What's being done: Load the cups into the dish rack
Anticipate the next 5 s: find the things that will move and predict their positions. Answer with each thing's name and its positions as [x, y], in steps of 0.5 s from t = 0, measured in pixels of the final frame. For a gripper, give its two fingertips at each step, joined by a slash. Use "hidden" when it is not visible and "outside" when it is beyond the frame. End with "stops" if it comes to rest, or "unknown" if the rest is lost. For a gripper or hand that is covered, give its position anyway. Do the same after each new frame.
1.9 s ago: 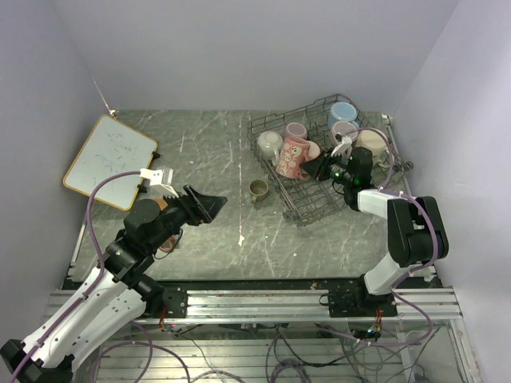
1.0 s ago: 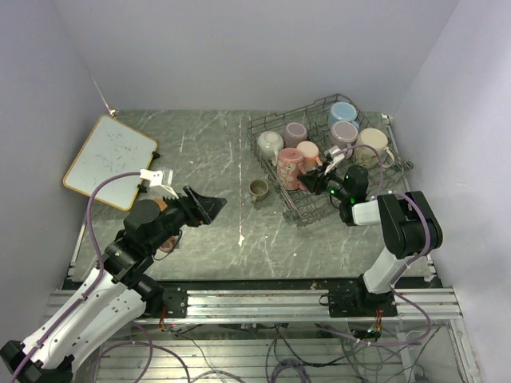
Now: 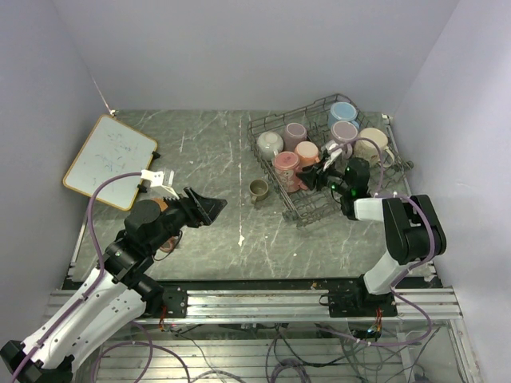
robot's left gripper: [211, 201]/[226, 201] [210, 201]/[225, 201] [211, 202]/[226, 202] [213, 203]/[227, 203] [213, 203]/[228, 203] [214, 203]/[229, 203] [213, 203]/[229, 204] [211, 206]/[227, 207] [205, 207]/[224, 207] [194, 210]/[215, 208] [189, 212]/[210, 207]
robot's right gripper: [297, 173]/[302, 168] [301, 173]/[307, 167] [302, 174]/[308, 166] [305, 179]/[309, 171] [303, 174]/[305, 171] [299, 176]/[304, 168] [301, 171]/[308, 159] [310, 173]/[314, 160] [308, 186]/[309, 178] [304, 184]/[304, 181] [304, 174]/[305, 172]

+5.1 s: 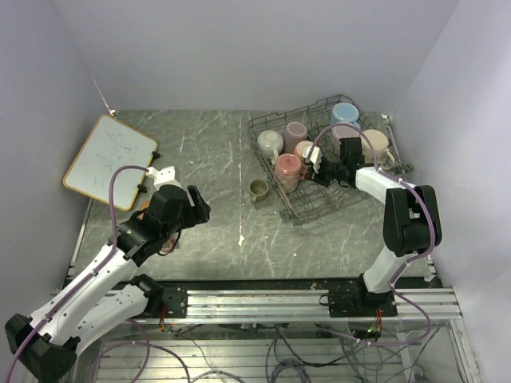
orange mug with black print: [163, 231] [163, 231] [163, 231] [163, 231] [163, 231] [163, 231] [163, 231] [164, 231] [165, 231] [181, 218] [198, 204]
robot's left gripper: [188, 212]/[209, 207] [179, 217]/[201, 210] [171, 206]/[196, 204] [162, 195]/[188, 202] [162, 189]/[184, 204] [157, 206]/[176, 224] [162, 209]/[176, 224] [167, 217]/[172, 224] [168, 218]/[168, 218] [175, 204]/[176, 204] [191, 188]/[192, 189]
robot's right gripper: [304, 177]/[305, 175] [307, 168]/[307, 166] [291, 170]/[292, 162] [292, 185]/[294, 173] [297, 182]/[301, 170] [297, 183]/[300, 171] [297, 183]/[300, 171] [297, 183]/[300, 171] [297, 184]/[300, 171] [296, 186]/[299, 173] [296, 189]/[298, 177]

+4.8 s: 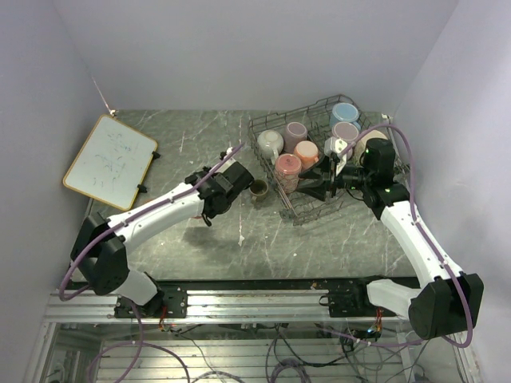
orange mug with black print: [194, 206] [204, 201] [219, 199] [235, 195] [246, 187] [247, 172] [258, 166] [264, 166] [269, 166] [271, 164] [278, 160]
robot's left gripper: [187, 190]/[187, 190] [196, 185]/[196, 185] [207, 189]/[208, 189] [222, 191]/[223, 191] [234, 181]/[235, 181] [226, 163]/[227, 163] [243, 155]/[243, 155] [252, 156]/[252, 156] [254, 154]/[255, 154] [257, 153]/[258, 153] [248, 151]/[258, 166]
robot's right gripper: [296, 188]/[298, 176] [296, 189]/[298, 177] [297, 191]/[298, 178] [298, 194]/[297, 182] [296, 199]/[294, 182] [288, 198]/[283, 195] [278, 190]/[272, 198] [274, 183]/[268, 192] [271, 178]/[267, 185] [271, 178]/[269, 181] [276, 176]/[274, 178]

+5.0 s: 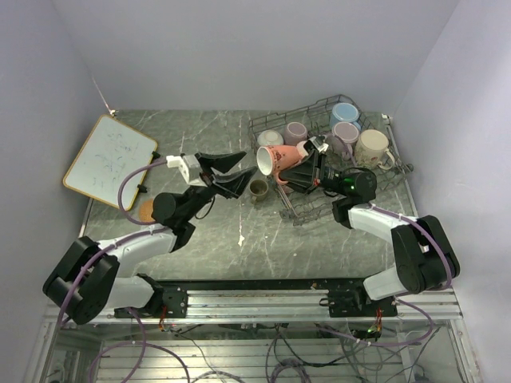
orange mug with black print: [279, 160] [299, 152] [311, 153] [319, 156] [322, 161] [323, 171] [318, 177] stops
robot's left gripper: [245, 153]/[257, 168] [226, 154]/[240, 171] [225, 182]/[242, 187] [215, 198]/[233, 203] [212, 205]/[229, 209] [210, 207]/[228, 211] [211, 208]/[229, 211] [211, 208]/[229, 211] [212, 209]/[230, 212] [214, 212]/[233, 213] [216, 211]/[236, 213]
robot's right gripper: [279, 174]/[277, 176] [296, 167]/[295, 168] [307, 165]/[307, 165] [321, 168]/[323, 167] [330, 172]/[331, 169] [331, 181]/[332, 179] [327, 185]/[328, 183] [324, 186]/[326, 184] [324, 186]/[329, 179] [323, 178]/[332, 166] [319, 168]/[328, 156]

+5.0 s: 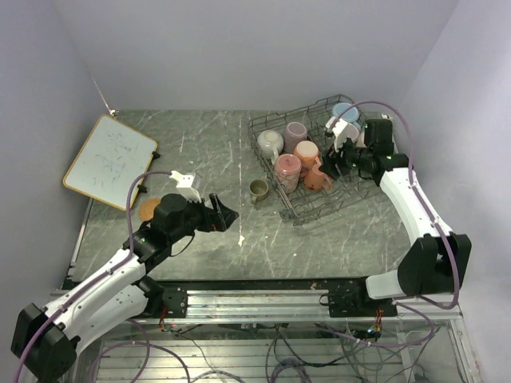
small olive-beige cup: [259, 190] [259, 190] [259, 190] [259, 190] [259, 190] [259, 190] [259, 190] [260, 189] [249, 192] [240, 196] [244, 195]
robot's left gripper: [216, 211]/[236, 213] [221, 202]/[242, 204] [234, 185]/[257, 192] [246, 172]/[266, 184] [250, 170]/[265, 181] [250, 177]/[260, 183] [252, 181]/[257, 184] [255, 184]/[255, 184] [244, 188]/[245, 188] [233, 190]/[233, 190] [234, 190]/[234, 190]
robot's right gripper: [319, 168]/[328, 156] [312, 159]/[322, 144] [304, 187]/[309, 167] [305, 190]/[310, 169] [306, 189]/[312, 168] [306, 189]/[312, 168] [306, 189]/[312, 168] [306, 189]/[312, 167] [306, 189]/[313, 167] [307, 189]/[313, 167] [304, 194]/[305, 174]

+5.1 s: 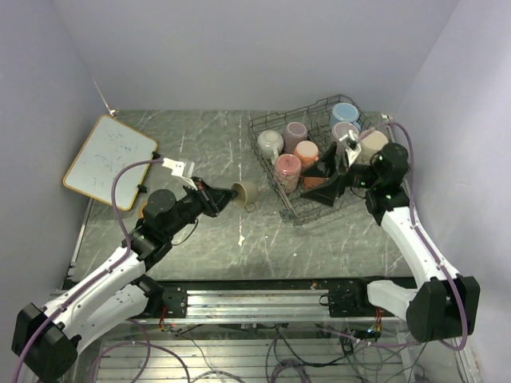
small olive-beige cup: [245, 195] [238, 186] [242, 174] [249, 168] [253, 167] [254, 168] [258, 169] [267, 167] [277, 165] [291, 163] [301, 172]
robot's left gripper: [234, 191]/[234, 191] [228, 183]/[228, 183] [232, 172]/[232, 172] [241, 165]/[241, 165] [244, 164]/[244, 164] [247, 166]/[247, 166] [247, 168]/[247, 168] [240, 168]/[245, 178] [229, 182]/[237, 192] [223, 200]/[237, 206] [216, 207]/[233, 210]
robot's right gripper: [300, 193]/[300, 173] [281, 191]/[275, 182] [267, 193]/[262, 194] [261, 191]/[256, 194] [259, 189]/[256, 191] [258, 187]/[255, 189] [257, 188]/[256, 188] [262, 188]/[262, 189] [277, 184]/[277, 183] [293, 175]/[294, 173] [310, 183]/[312, 180]

